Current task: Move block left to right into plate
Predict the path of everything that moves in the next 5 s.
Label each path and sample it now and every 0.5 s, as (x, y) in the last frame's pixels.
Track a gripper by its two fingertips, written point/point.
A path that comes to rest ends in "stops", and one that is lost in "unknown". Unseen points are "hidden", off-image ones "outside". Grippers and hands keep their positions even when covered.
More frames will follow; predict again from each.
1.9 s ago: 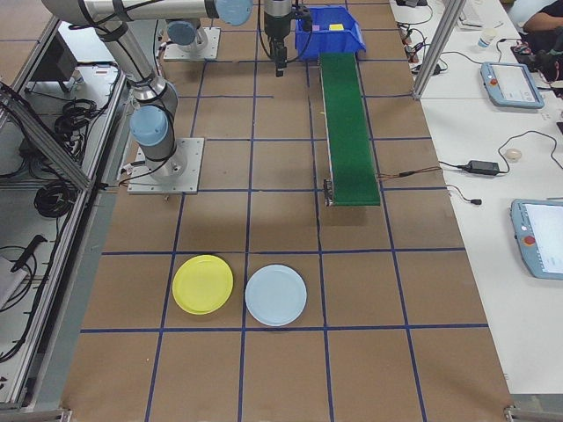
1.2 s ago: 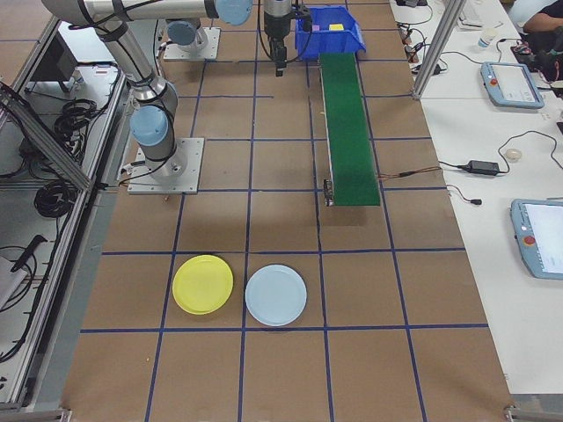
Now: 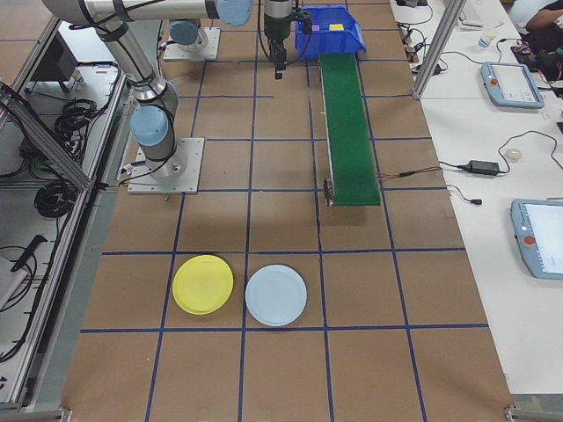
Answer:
purple block: hidden hidden hidden hidden hidden hidden (318, 27) (321, 14) (326, 18) (332, 25) (337, 33)
robot's left gripper: outside outside/(318, 9) (315, 13)/(316, 24) (318, 19)/(319, 30) (317, 27)/(317, 37) (315, 37)/(315, 40) (317, 31)/(317, 33) (322, 13)/(323, 15) (330, 4)/(331, 7) (333, 13)/(334, 15) (339, 33)/(340, 36)

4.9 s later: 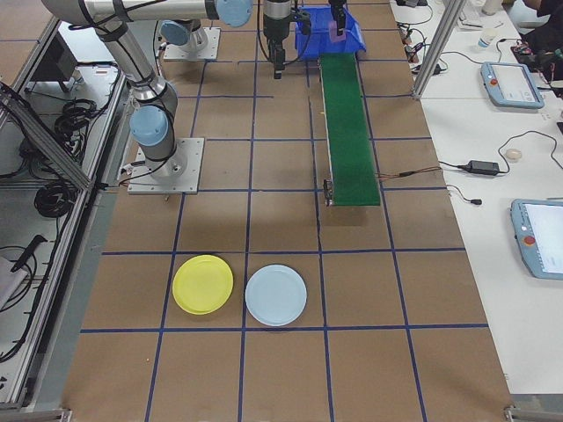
purple block: (337, 32) (336, 44) (336, 52) (336, 53) (337, 56) (339, 58) (340, 63) (341, 68) (342, 73) (343, 79) (344, 85)
robot's left gripper: (339, 31)/(340, 34) (339, 46)/(340, 50) (338, 51)/(340, 56) (336, 51)/(338, 57) (338, 50)/(340, 57) (338, 48)/(342, 58) (339, 42)/(343, 53) (341, 35)/(343, 46) (340, 16)/(343, 27) (340, 6)/(343, 17) (336, 13)/(339, 25)
robot's right gripper: (273, 62)/(278, 79) (274, 63)/(279, 79) (274, 63)/(279, 79) (274, 63)/(279, 79) (274, 62)/(279, 79) (274, 64)/(279, 80) (273, 64)/(278, 81) (275, 64)/(280, 81) (297, 69)/(301, 88) (323, 80)/(326, 101) (336, 85)/(336, 107)

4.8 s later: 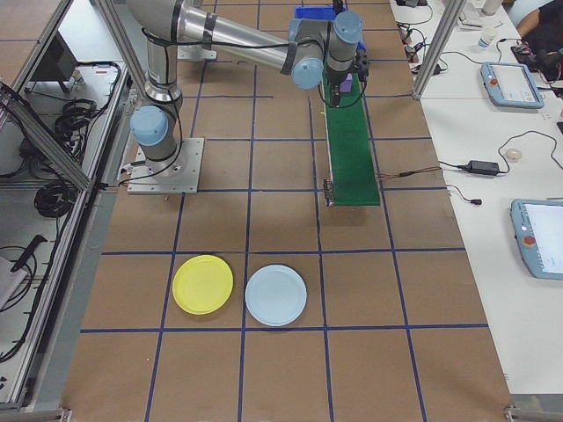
purple block: (344, 83) (345, 89) (346, 95) (347, 102) (347, 108) (348, 114) (349, 118) (348, 127) (329, 166) (311, 205) (296, 237)
yellow block: hidden hidden (336, 31) (337, 29) (337, 20) (337, 9) (338, 27) (339, 43) (339, 49) (339, 55) (339, 61)
robot's left gripper: (337, 10)/(340, 22) (336, 17)/(340, 28) (337, 27)/(340, 36) (338, 33)/(339, 36) (339, 16)/(340, 20) (338, 4)/(339, 8) (337, 20)/(339, 24) (339, 43)/(341, 47) (339, 48)/(343, 56) (337, 47)/(341, 58) (339, 40)/(343, 51)
robot's right gripper: (330, 85)/(332, 106) (345, 87)/(344, 108) (346, 93)/(345, 114) (345, 93)/(342, 114) (345, 93)/(342, 114) (345, 96)/(343, 116) (342, 109)/(341, 117) (343, 121)/(344, 127) (338, 136)/(340, 142) (305, 191)/(308, 199) (281, 241)/(284, 251)

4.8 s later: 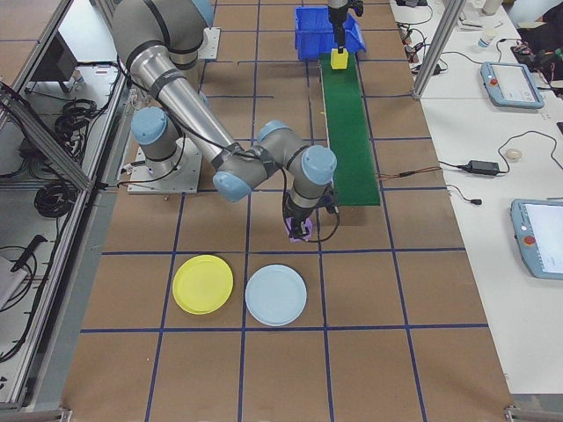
purple block: (299, 229) (292, 249) (284, 268) (276, 287) stops
yellow block: (339, 59) (340, 65) (340, 71) (341, 76) (342, 81) (343, 86) (343, 93) (344, 99) (344, 105) (345, 111) (346, 117)
robot's left gripper: (339, 43)/(342, 54) (339, 38)/(343, 48) (338, 33)/(342, 44) (337, 26)/(341, 36) (336, 14)/(341, 24) (334, 14)/(339, 23) (334, 14)/(339, 23) (335, 12)/(340, 22) (330, 10)/(335, 20) outside/(323, 1) outside
robot's right gripper: (289, 224)/(291, 232) (272, 259)/(280, 279) (263, 273)/(275, 299) (265, 268)/(275, 295) (283, 227)/(292, 253) (305, 177)/(311, 201) (321, 130)/(323, 152) (336, 118)/(337, 140) (347, 111)/(347, 132) (350, 112)/(349, 133) (352, 113)/(352, 134)

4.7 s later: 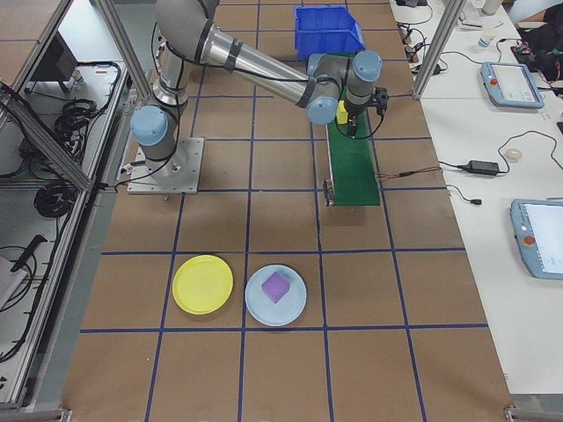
yellow block: (345, 113) (346, 119) (347, 125) (347, 131) (342, 140) (309, 170) (275, 200) (240, 245) (226, 258) (217, 267) (207, 275)
robot's right gripper: (350, 112)/(350, 134) (352, 113)/(352, 134) (352, 111)/(351, 132) (349, 122)/(349, 128) (345, 135)/(346, 139) (327, 144)/(328, 147) (274, 195)/(275, 199) (235, 244)/(236, 251) (209, 254)/(211, 282) (200, 259)/(202, 288) (224, 246)/(229, 273)

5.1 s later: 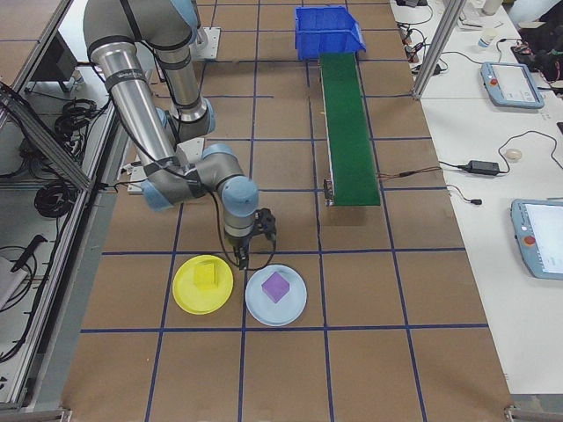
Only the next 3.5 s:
robot's right gripper: (234, 238)/(240, 265) (282, 187)/(288, 210) (293, 140)/(296, 160) (296, 100)/(298, 119) (297, 60)/(299, 78) (293, 55)/(293, 74) (291, 59)/(292, 77) (288, 63)/(289, 80)

